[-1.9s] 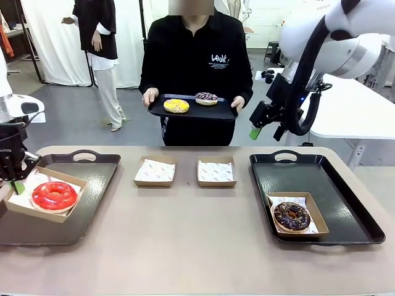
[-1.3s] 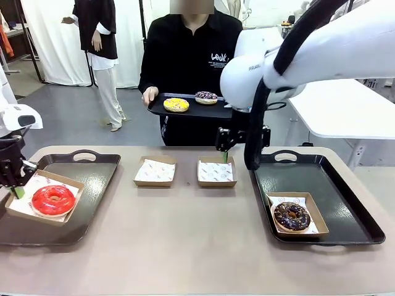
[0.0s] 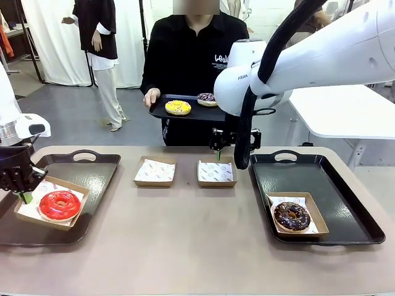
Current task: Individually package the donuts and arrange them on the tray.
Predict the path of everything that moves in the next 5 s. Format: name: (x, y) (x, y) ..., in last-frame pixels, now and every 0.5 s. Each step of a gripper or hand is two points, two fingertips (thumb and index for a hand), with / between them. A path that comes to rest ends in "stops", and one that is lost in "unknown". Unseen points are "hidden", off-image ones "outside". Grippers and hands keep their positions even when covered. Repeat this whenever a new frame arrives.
red glazed donut: (60, 206) (64, 208) (68, 213) (69, 215) stops
paper-lined cardboard box: (52, 202) (57, 205) (61, 211) (62, 214) stops
paper-lined cardboard box: (217, 171) (217, 171) (217, 171) (217, 171) (217, 171) (217, 171) (217, 171) (217, 171) (215, 171) (214, 159) (213, 144)
hand on the left: (153, 102)/(149, 107) (152, 102)/(148, 107) (152, 102)/(148, 106) (152, 101)/(148, 106) (152, 100)/(148, 105) (151, 100)/(147, 105) (151, 99)/(146, 104) (151, 99)/(146, 104) (151, 99)/(146, 104) (158, 93)/(153, 99) (168, 86)/(162, 93)
robot's left gripper: (27, 201)/(26, 201) (33, 203)/(33, 203) (38, 212)/(38, 212) (42, 212)/(41, 212) (45, 210)/(40, 210) (51, 211)/(34, 209) (56, 209)/(27, 207) (58, 208)/(24, 205) (57, 201)/(22, 203) (35, 173)/(11, 193) outside
robot's right gripper: (246, 159)/(219, 159) (246, 164)/(221, 162) (247, 167)/(222, 166) (246, 170)/(221, 169) (245, 170)/(220, 169) (245, 170)/(220, 169) (239, 175)/(225, 174) (238, 174)/(225, 174) (231, 174)/(231, 174) (232, 168)/(231, 168) (235, 149)/(235, 149)

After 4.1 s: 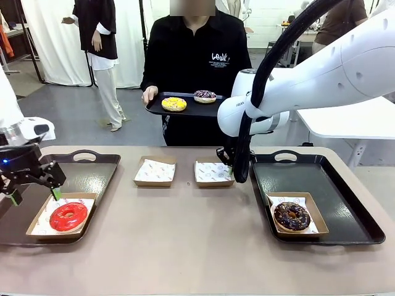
paper-lined cardboard box: (215, 171) (214, 156) (213, 141) (211, 128) (207, 126) (206, 125) (206, 125) (206, 126) (206, 127) (211, 125) (237, 127)
chocolate donut with pink and white sprinkles: (205, 96) (205, 97) (205, 98) (205, 100) (205, 101) (200, 96) (198, 103) (204, 125) (204, 125) (208, 124) (233, 126)
yellow sprinkled donut: (174, 104) (174, 106) (174, 108) (175, 110) (174, 111) (174, 110) (175, 111) (175, 112) (171, 113) (166, 114) (163, 114)
small black serving tray: (191, 105) (192, 106) (192, 108) (192, 109) (191, 110) (191, 110) (192, 110) (192, 110) (188, 112) (182, 113) (180, 113)
hand on the left: (151, 99)/(146, 104) (160, 91)/(155, 98) (170, 84)/(164, 92) (180, 81)/(176, 89) (194, 96)/(202, 98) (192, 98)/(206, 97) (195, 103)/(205, 106) (208, 105)/(206, 114) (165, 101)/(162, 108) (140, 108)/(137, 113) (138, 109)/(134, 114)
hand on the right: outside outside outside (232, 106)/(237, 112) (232, 107)/(237, 113) (232, 107)/(237, 113) (232, 107)/(237, 113) (232, 108)/(237, 113) (228, 109)/(233, 114) (224, 108)/(228, 114) (222, 108)/(226, 114)
robot's left gripper: (57, 199)/(21, 203) (19, 163)/(1, 188) outside outside outside outside outside outside outside outside (8, 116)/(2, 142)
robot's right gripper: (231, 173)/(231, 173) (233, 165)/(232, 165) (235, 144)/(235, 144) (230, 128)/(230, 128) (225, 124)/(225, 124) (225, 124)/(225, 124) (225, 124)/(225, 124) (225, 124)/(225, 124) (225, 124)/(225, 124) (225, 124)/(225, 124) (256, 119)/(256, 119)

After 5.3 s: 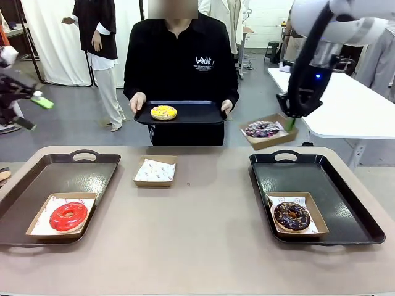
paper-lined cardboard box: (268, 131) (286, 144) (285, 152) (285, 152) (285, 153) (283, 154) (275, 158) (278, 158) (279, 162) stops
chocolate donut with pink and white sprinkles: (262, 131) (280, 144) (279, 152) (279, 153) (279, 153) (277, 155) (270, 158) (273, 159) (274, 163) stops
yellow sprinkled donut: (164, 112) (177, 112) (180, 110) stops
small black serving tray: (181, 112) (194, 111) (198, 110) stops
hand on the left: (139, 109)/(135, 113) (152, 107)/(148, 112) (156, 106)/(152, 110) stops
hand on the right: (222, 110)/(226, 115) (235, 110)/(239, 115) (239, 108)/(243, 113) stops
robot's left gripper: (51, 109)/(35, 128) (112, 124)/(89, 134) (140, 139)/(116, 141) (151, 147)/(128, 145) (151, 147)/(128, 145) (151, 147)/(128, 145) (144, 154)/(118, 154) (147, 162)/(121, 163) stops
robot's right gripper: (289, 130)/(289, 129) (306, 143)/(306, 143) (304, 153)/(304, 153) (304, 153)/(304, 153) (304, 153)/(304, 153) (302, 153)/(302, 153) (294, 157)/(294, 157) (298, 156)/(297, 156) (297, 163)/(297, 163) stops

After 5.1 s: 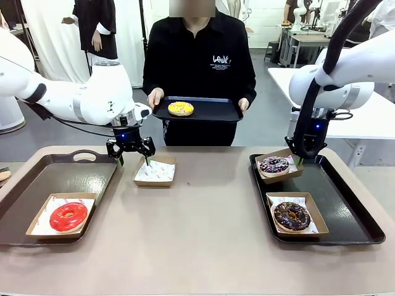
paper-lined cardboard box: (156, 171) (156, 171) (156, 171) (156, 171) (154, 171) (158, 156) (162, 141) (165, 126) (167, 127) stops
hand on the left: (156, 104)/(152, 108) (157, 104)/(153, 108) (157, 104)/(153, 108) (157, 103)/(153, 107) (157, 102)/(153, 107) (157, 103)/(153, 108) (156, 103)/(153, 108) (156, 103)/(152, 108) (173, 103)/(168, 109) (189, 103)/(184, 110) (195, 102)/(190, 105)
robot's left gripper: (148, 164)/(123, 165) (149, 166)/(125, 166) (143, 169)/(133, 170) (139, 170)/(138, 170) (139, 169)/(139, 169) (142, 166)/(141, 166) (142, 145)/(142, 145) (147, 120)/(147, 120) (152, 122)/(151, 122) stops
robot's right gripper: (298, 165)/(297, 165) (297, 165)/(297, 165) (302, 167)/(292, 166) (304, 167)/(288, 165) (309, 166)/(283, 162) (302, 160)/(280, 152) (337, 151)/(339, 131) (362, 173)/(372, 150) stops

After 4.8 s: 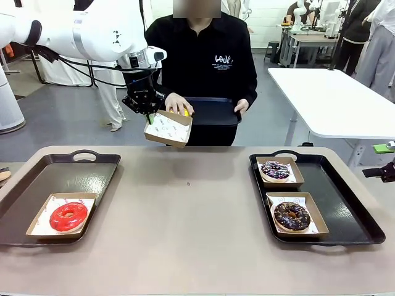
paper-lined cardboard box: (169, 128) (169, 128) (169, 129) (169, 131) (156, 132) (135, 136) (68, 166) (51, 169) (54, 168) (64, 164) (74, 164)
yellow sprinkled donut: (180, 111) (185, 91) (174, 126) (172, 131) (160, 134) (138, 139) (75, 167) (59, 170) (61, 170) (70, 165) (80, 165)
small black serving tray: (197, 112) (196, 113) (197, 111) (195, 113) (190, 114) (185, 114) (184, 113) (201, 109) (243, 98) (268, 97) (295, 99)
hand on the left: (193, 110)/(190, 114) (197, 89)/(189, 91) (191, 123)/(185, 133) (187, 110)/(182, 115) (164, 108)/(160, 112) (142, 109)/(138, 113) (141, 109)/(136, 114) (162, 108)/(161, 116) (215, 102)/(220, 110) (256, 101)/(259, 108) (297, 104)/(300, 110)
hand on the right: (235, 111)/(241, 115) (234, 112)/(241, 117) (235, 111)/(242, 115) (233, 113)/(239, 117) (228, 114)/(235, 118) (223, 114)/(230, 118) (223, 113)/(230, 117) (236, 102)/(240, 105) (252, 84)/(260, 88) (264, 84)/(272, 88) (278, 87)/(285, 89)
robot's left gripper: (150, 123)/(150, 123) (150, 123)/(150, 123) (150, 123)/(150, 123) (150, 123)/(150, 123) (150, 123)/(150, 123) (115, 129)/(115, 129) (46, 159)/(45, 159) (28, 163)/(27, 163) (30, 163)/(30, 163) (47, 154)/(47, 154) (56, 160)/(56, 160)

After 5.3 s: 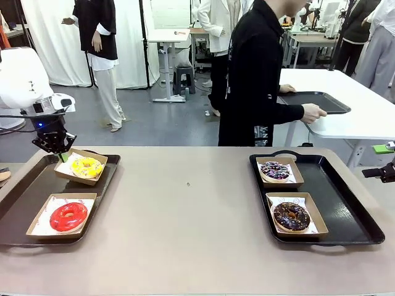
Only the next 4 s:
small black serving tray: (314, 102) (330, 111) (334, 113) (334, 113) (334, 113) (335, 113) stops
hand on the left: (323, 110)/(327, 115) (338, 119)/(343, 125) (344, 120)/(348, 126) stops
hand on the right: (288, 90)/(296, 92) (305, 95)/(312, 97) (310, 97)/(317, 99) stops
robot's left gripper: (64, 161)/(63, 161) (77, 158)/(54, 159) (71, 155)/(54, 155) (65, 157)/(39, 157) (58, 172)/(32, 171) (58, 171)/(32, 171) (58, 171)/(32, 171) (58, 171)/(32, 171) (59, 167)/(35, 168)

